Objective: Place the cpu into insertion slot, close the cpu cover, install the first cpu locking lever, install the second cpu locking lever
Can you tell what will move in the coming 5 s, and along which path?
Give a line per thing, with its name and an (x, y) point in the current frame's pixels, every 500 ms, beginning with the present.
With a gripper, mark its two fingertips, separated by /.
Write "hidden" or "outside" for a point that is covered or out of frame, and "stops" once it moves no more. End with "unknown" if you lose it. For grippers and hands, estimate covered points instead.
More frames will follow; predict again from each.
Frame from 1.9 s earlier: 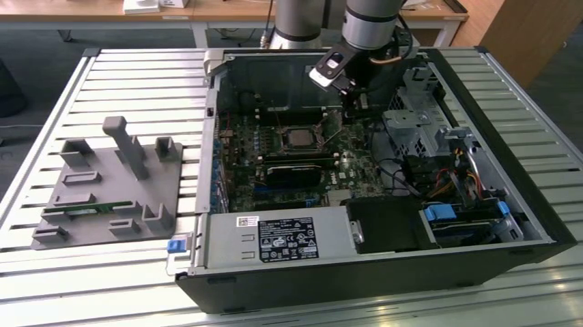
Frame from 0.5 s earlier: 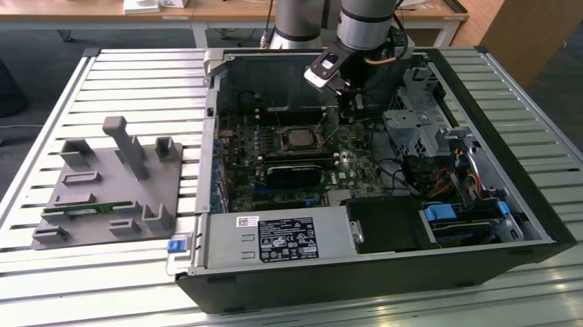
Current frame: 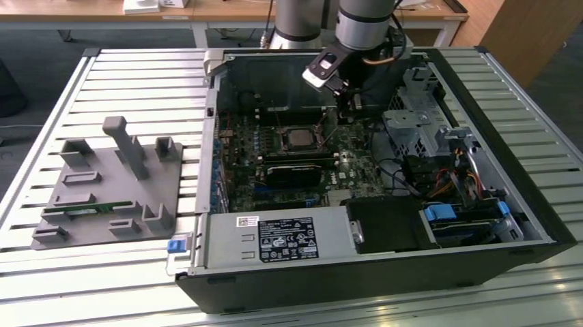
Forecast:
metal CPU locking lever: (332, 135) (332, 135) (332, 134) (330, 134) (329, 134) (328, 134) (327, 134) (325, 133) (322, 133) stops
gripper: (340, 129)/(340, 129) (339, 129)/(339, 129) (338, 129)/(338, 129) (337, 129)/(337, 129) (336, 129)/(336, 129) (334, 130)/(334, 129) (331, 130)/(331, 130) (329, 130)/(329, 130) (325, 131)/(325, 131) (322, 131)/(322, 131) (319, 132)/(319, 132)

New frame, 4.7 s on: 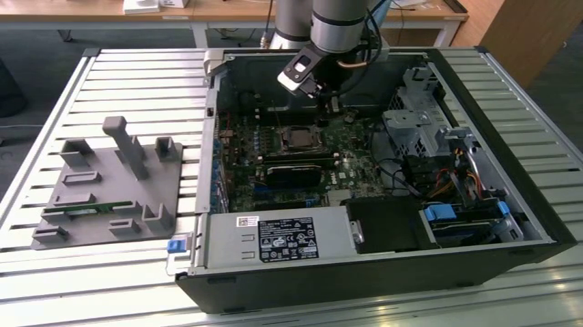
metal CPU locking lever: (320, 133) (318, 133) (316, 134) (315, 135) (313, 135) stops
gripper: (321, 132)/(320, 132) (318, 133)/(318, 133) (315, 134)/(315, 134) (309, 135)/(309, 135) (306, 136)/(306, 136) (305, 136)/(305, 136) stops

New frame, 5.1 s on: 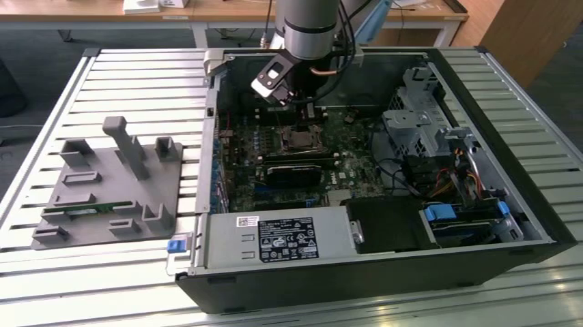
metal CPU locking lever: (309, 137) (308, 138) (308, 138) (307, 139) (307, 140) (305, 142) stops
gripper: (301, 137)/(301, 136) (301, 137)/(301, 136) (300, 137)/(300, 137) (299, 137)/(299, 137) (298, 139)/(298, 139) (293, 140)/(293, 140) stops

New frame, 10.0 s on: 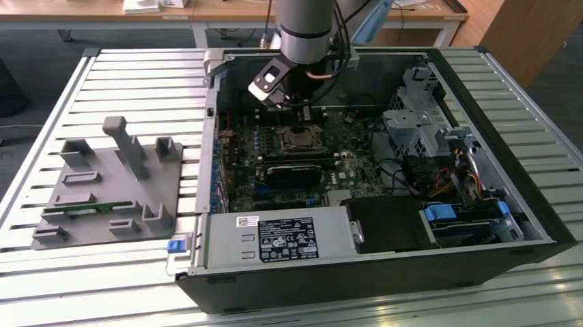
gripper: (299, 138)/(299, 138) (303, 138)/(303, 137) (305, 138)/(305, 137) (305, 137)/(305, 137) (305, 137)/(305, 136) (305, 135)/(305, 135) (305, 134)/(305, 134) (306, 134)/(306, 133) (306, 132)/(306, 131) (306, 129)/(306, 129) (307, 125)/(307, 125)

